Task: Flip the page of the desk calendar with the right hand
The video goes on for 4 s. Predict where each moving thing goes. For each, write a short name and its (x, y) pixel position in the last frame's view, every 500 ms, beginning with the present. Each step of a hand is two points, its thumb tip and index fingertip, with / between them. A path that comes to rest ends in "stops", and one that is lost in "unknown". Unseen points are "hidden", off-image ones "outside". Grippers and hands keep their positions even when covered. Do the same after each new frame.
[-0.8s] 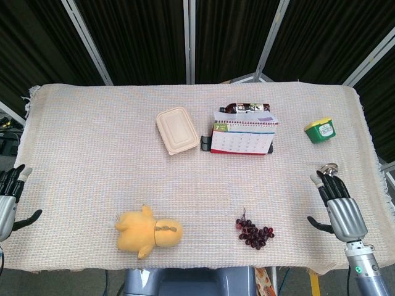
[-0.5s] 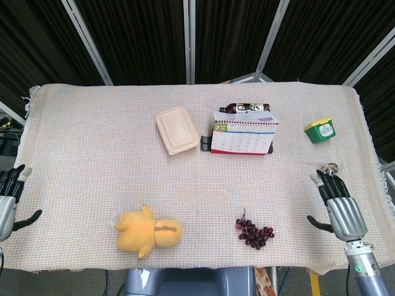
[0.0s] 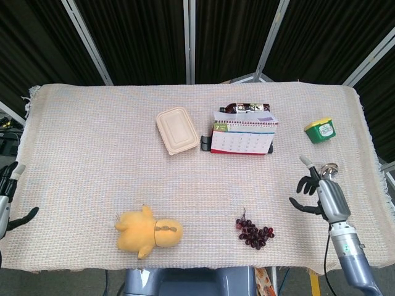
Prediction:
spiral-bound desk calendar: (244, 133) (244, 133) (244, 133) (244, 133) (241, 132) (236, 129) (234, 128) (234, 123) (235, 123)
left robot hand: (38, 208)/(23, 166) (36, 207)/(21, 165) (39, 205)/(26, 164) (39, 205)/(26, 163) (40, 204)/(26, 162) (40, 204)/(26, 162) (41, 205)/(28, 163) (44, 205)/(33, 163) (46, 205)/(35, 163)
right robot hand: (290, 199)/(302, 157) (257, 177)/(263, 155) (254, 175)/(262, 155) (251, 170)/(259, 152) (242, 165)/(250, 148) (227, 157)/(230, 138) (230, 139)/(230, 120) (244, 126)/(256, 94) (249, 128)/(260, 91)

